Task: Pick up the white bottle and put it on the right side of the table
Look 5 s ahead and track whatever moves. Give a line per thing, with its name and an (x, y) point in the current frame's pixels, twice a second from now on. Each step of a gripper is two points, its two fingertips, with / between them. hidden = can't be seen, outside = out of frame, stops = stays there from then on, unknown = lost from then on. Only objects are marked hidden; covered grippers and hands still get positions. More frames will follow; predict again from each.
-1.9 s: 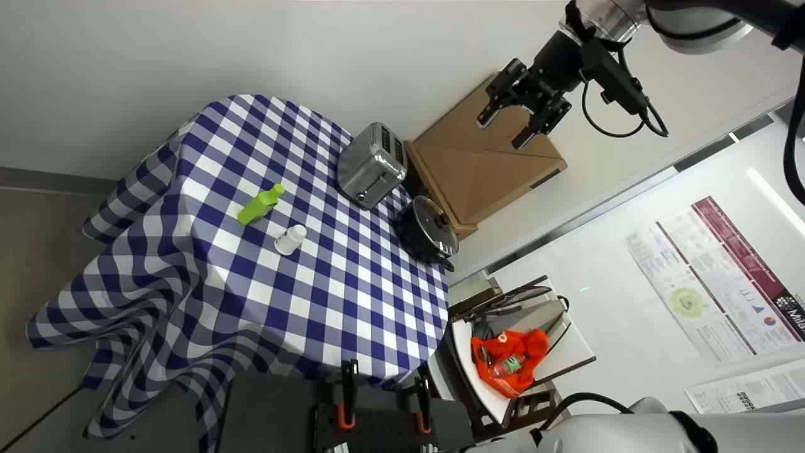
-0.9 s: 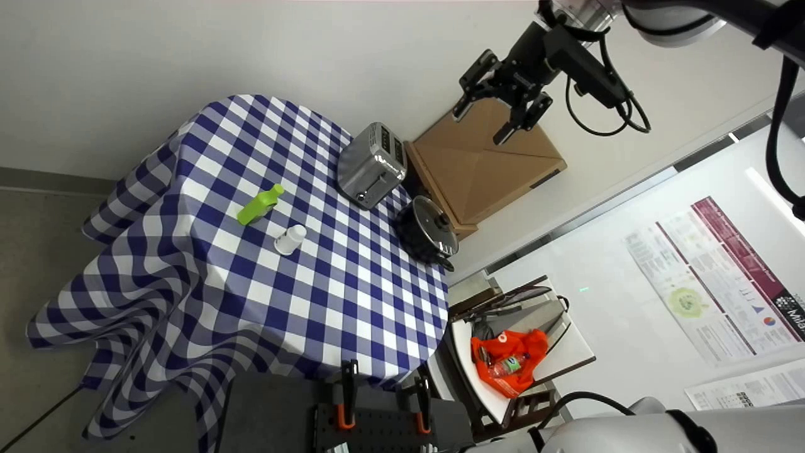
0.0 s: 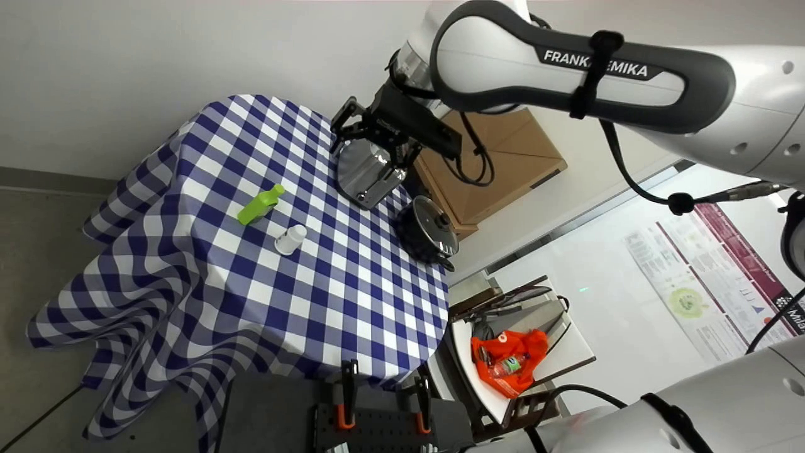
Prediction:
small white bottle: (291, 240) (291, 240) (291, 240) (291, 237) (291, 232) (291, 228) (295, 228) (300, 227) (303, 224) (306, 223) (315, 227)
gripper: (378, 176)/(336, 155) (356, 199)/(317, 175) (347, 225)/(310, 204) (339, 248)/(302, 229) (334, 254)/(298, 236) (323, 239)/(288, 219) (311, 240)/(287, 227) (304, 234)/(295, 229) (323, 237)/(296, 221) (333, 234)/(303, 215) (326, 228)/(313, 219)

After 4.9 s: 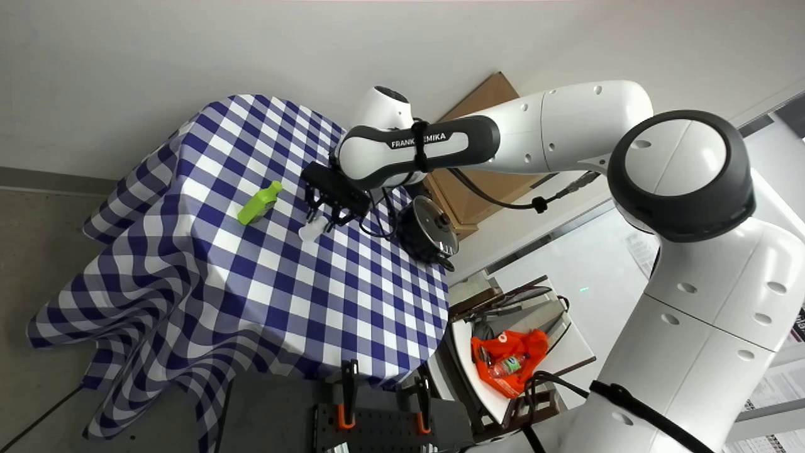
small white bottle: (314, 228) (322, 221) (347, 211) (392, 227) (430, 253) (451, 258) (455, 266) (451, 283) (447, 301) (435, 324) (431, 331)
gripper: (326, 230)/(311, 220) (329, 223)/(318, 215) (351, 208)/(341, 200) (399, 225)/(390, 216) (438, 261)/(430, 251) (458, 259)/(451, 249) (475, 275)/(468, 265) (472, 287)/(466, 277) (455, 304)/(448, 294) (443, 327)/(436, 318) (438, 335)/(430, 326)

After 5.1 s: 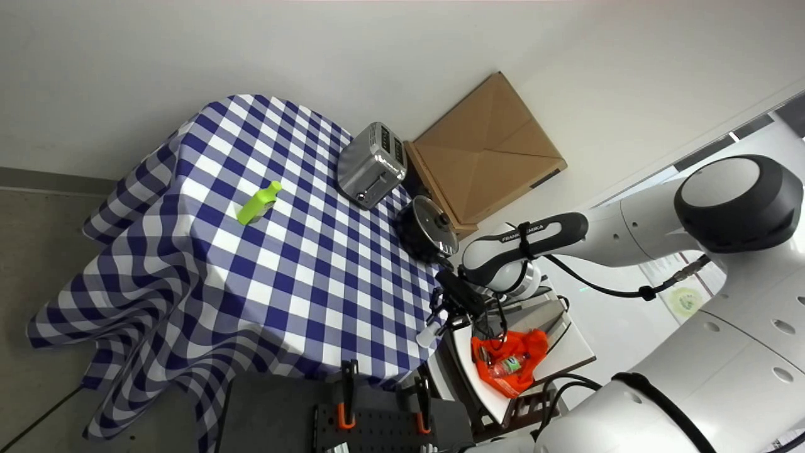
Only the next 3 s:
small white bottle: (430, 332) (433, 322) (437, 310) (426, 308) (420, 310) stops
gripper: (437, 334)/(429, 325) (439, 325)/(432, 316) (443, 312)/(437, 303) (434, 307)/(430, 297) (427, 314)/(425, 301) (432, 323)/(428, 295) (434, 300)/(422, 269)

